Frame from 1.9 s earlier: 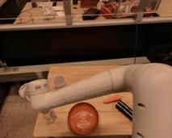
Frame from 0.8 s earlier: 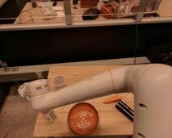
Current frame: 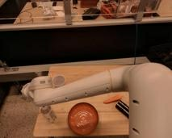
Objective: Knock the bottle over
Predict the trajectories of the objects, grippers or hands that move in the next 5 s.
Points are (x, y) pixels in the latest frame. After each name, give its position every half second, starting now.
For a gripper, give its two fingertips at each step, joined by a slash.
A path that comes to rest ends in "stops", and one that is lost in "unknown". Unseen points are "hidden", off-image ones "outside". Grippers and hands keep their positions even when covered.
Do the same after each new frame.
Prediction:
robot's right gripper: (23, 94)/(22, 94) (25, 97)/(24, 97) (32, 100)/(31, 99) (37, 100)/(35, 99) (43, 100)/(42, 99) (50, 104)/(49, 103) (55, 108)/(54, 107) (63, 108)/(62, 107) (66, 105)/(65, 104) (66, 102)/(66, 101) (53, 101)/(52, 100)

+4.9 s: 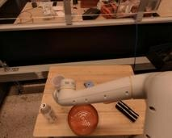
robot's right gripper: (57, 101)/(56, 100) (34, 102)/(33, 101) (6, 106)/(4, 104) outside outside (1, 103)/(0, 102) (8, 104)/(7, 103) (31, 103)/(30, 101) (48, 102)/(47, 101) (53, 106)/(52, 105) (56, 109)/(55, 108)

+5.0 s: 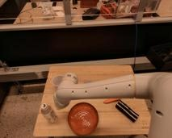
small clear plastic bottle: (49, 113) (49, 113) (48, 114) (46, 116) (45, 118) (44, 120) (42, 123) hidden hidden hidden hidden
robot's right gripper: (56, 109)/(55, 108) (57, 107)/(57, 106) (57, 105)/(56, 104) (58, 103)/(57, 102) (59, 102)/(58, 101) (57, 103)/(56, 102) (36, 110)/(35, 109) (3, 122)/(0, 120) outside (1, 118)/outside (18, 115)/(17, 114)

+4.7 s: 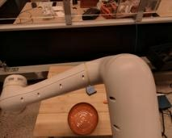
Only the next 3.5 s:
robot's right gripper: (11, 116)/(10, 116) (18, 115)/(17, 114) stops

